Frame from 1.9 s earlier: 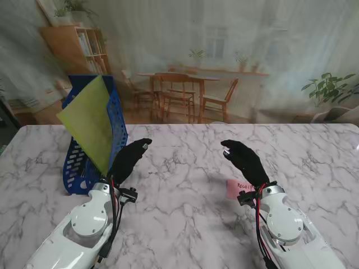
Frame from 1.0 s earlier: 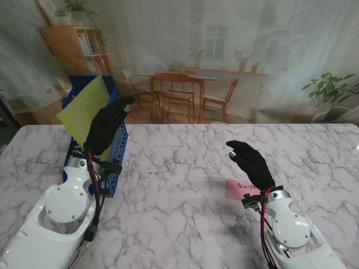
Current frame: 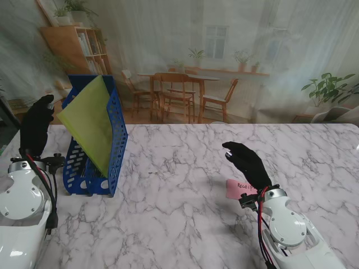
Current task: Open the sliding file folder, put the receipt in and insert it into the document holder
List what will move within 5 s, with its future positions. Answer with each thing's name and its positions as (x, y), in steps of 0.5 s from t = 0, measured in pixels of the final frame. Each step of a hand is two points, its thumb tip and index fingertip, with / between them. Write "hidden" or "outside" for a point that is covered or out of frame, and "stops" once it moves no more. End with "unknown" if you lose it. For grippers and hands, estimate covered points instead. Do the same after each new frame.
yellow translucent sliding file folder: (91, 123) (92, 124) (95, 124) (97, 126) (95, 121) (91, 111) (79, 69) (117, 53) (165, 82) (196, 129) (208, 149)
left hand: (51, 105)/(53, 97) (73, 117)/(69, 108) (86, 122)/(79, 118) (95, 124)/(86, 122) (93, 122)/(87, 120) (85, 115)/(82, 115) (71, 71)/(70, 73) (101, 54)/(104, 54) (146, 77)/(149, 74) (177, 119)/(181, 118) (189, 138)/(194, 136)
right hand: (227, 154)/(223, 145) (227, 154)/(222, 146) (227, 154)/(222, 146) (227, 154)/(222, 146) (226, 154)/(222, 146) (226, 155)/(222, 147) (226, 155)/(221, 147) (228, 154)/(224, 146) (232, 156)/(233, 141) (234, 159)/(246, 131) (237, 161)/(249, 137)

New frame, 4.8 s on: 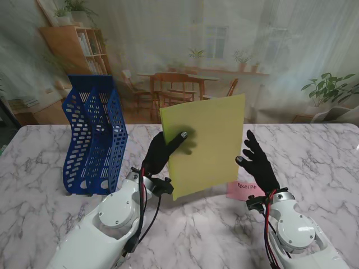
yellow translucent sliding file folder: (205, 145) (212, 154) (215, 158) (218, 160) (220, 156) (222, 151) (223, 151) (226, 146) (226, 141) (228, 139) (230, 137)
left hand: (185, 134)/(190, 132) (192, 140)/(197, 139) (195, 140)/(199, 140) (197, 140)/(200, 140) (195, 137)/(194, 137) (183, 131)/(186, 131) (183, 132)/(186, 131) (186, 135)/(190, 134) (190, 141)/(193, 140) (195, 149)/(198, 146) (200, 154)/(204, 151)
right hand: (238, 159)/(249, 131) (235, 162)/(246, 143) (232, 162)/(239, 149) (230, 162)/(234, 153) (235, 156)/(237, 150) (235, 152)/(237, 147) (237, 151)/(240, 145) (243, 142)/(245, 137) (247, 132)/(249, 128) (249, 128)/(252, 123) (252, 123)/(254, 120)

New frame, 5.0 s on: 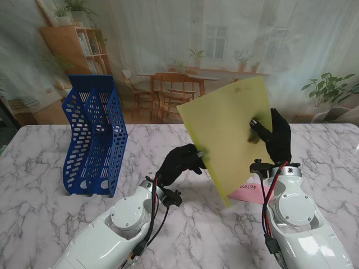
yellow translucent sliding file folder: (230, 137) (228, 124) (228, 116) (234, 114) (242, 121) (239, 135) (234, 149) (233, 155) stops
left hand: (201, 154)/(204, 152) (207, 157)/(209, 153) (209, 160)/(212, 156) (206, 158)/(209, 153) (200, 143)/(204, 141) (195, 143)/(199, 142) (193, 149)/(196, 150) (192, 148)/(195, 150) (192, 146)/(194, 149) (193, 144)/(195, 147) (194, 144)/(196, 147)
right hand: (252, 122)/(254, 119) (253, 109)/(256, 107) (255, 103)/(257, 102) (258, 106)/(261, 102) (260, 121)/(262, 115) (256, 137)/(256, 130) (254, 154)/(252, 141) (255, 173)/(251, 149) (252, 188)/(247, 154) (250, 198)/(243, 157) (246, 199)/(242, 158)

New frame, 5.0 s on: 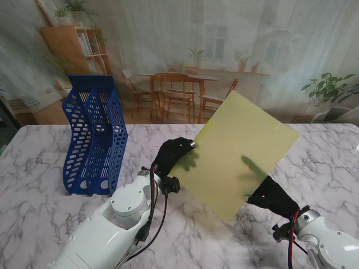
yellow translucent sliding file folder: (232, 156) (233, 157) (231, 160) (229, 163) (226, 170) (221, 185) (217, 187) (213, 189) stops
left hand: (194, 144)/(196, 147) (195, 145)/(197, 147) (191, 152)/(194, 153) (188, 159)/(192, 158) (181, 162)/(186, 158) (173, 157)/(178, 151) (193, 158)/(206, 151) (214, 158)/(234, 150) (223, 163)/(243, 155) (226, 170)/(242, 164) (223, 175)/(232, 169)
right hand: (246, 199)/(242, 157) (244, 200)/(240, 160) (243, 185)/(240, 160) (242, 170)/(241, 161) (238, 163)/(237, 163) (231, 170)/(232, 168) (228, 171)/(229, 169) (224, 173)/(227, 170) (223, 174)/(225, 171) stops

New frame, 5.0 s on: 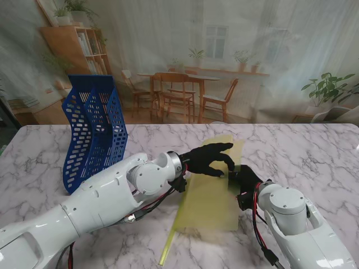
left hand: (223, 175)/(232, 169) (209, 163)/(219, 157) (210, 161)/(211, 153) (211, 170)/(222, 161) (213, 165)/(217, 159) (205, 167)/(217, 160) (200, 167)/(210, 160) (200, 167)/(202, 160) (199, 168)/(204, 162) (200, 166)/(203, 161) (199, 165)/(202, 164)

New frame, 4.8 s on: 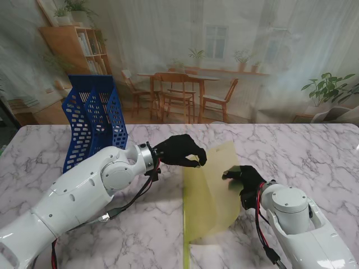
right hand: (224, 174)/(224, 177) (224, 174)/(224, 176) (228, 170)/(231, 167) (237, 164)/(241, 156) (246, 165)/(247, 154) (253, 166)/(253, 156) (257, 168)/(256, 160) (254, 172)/(254, 164) (254, 172)/(253, 162) (253, 170)/(251, 161) (251, 171)/(249, 164)

